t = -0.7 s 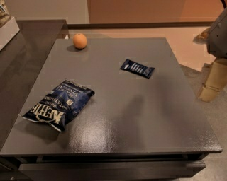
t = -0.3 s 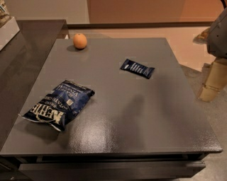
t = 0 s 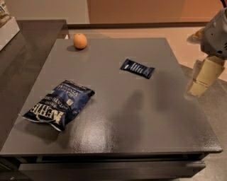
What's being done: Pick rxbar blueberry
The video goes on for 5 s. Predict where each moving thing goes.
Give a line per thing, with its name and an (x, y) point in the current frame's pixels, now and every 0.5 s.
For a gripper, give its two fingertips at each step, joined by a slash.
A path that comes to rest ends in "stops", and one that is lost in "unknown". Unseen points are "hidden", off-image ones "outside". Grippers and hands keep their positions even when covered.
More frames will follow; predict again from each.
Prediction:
robot gripper: (189, 97)/(188, 40) (171, 88)/(177, 39) (156, 84)/(166, 43) (143, 83)/(155, 49) (131, 82)/(145, 54) (127, 83)/(141, 57) (128, 81)/(140, 58) (131, 78)/(139, 60) (134, 74)/(139, 62) (136, 71)/(139, 63) (138, 69)/(141, 61)

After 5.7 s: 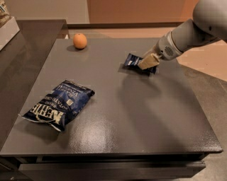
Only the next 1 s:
blue RXBAR snack bar: (140, 64) (143, 51) (146, 37)
robot gripper: (140, 67)/(143, 59) (143, 54)/(145, 45) (146, 41)/(146, 31)

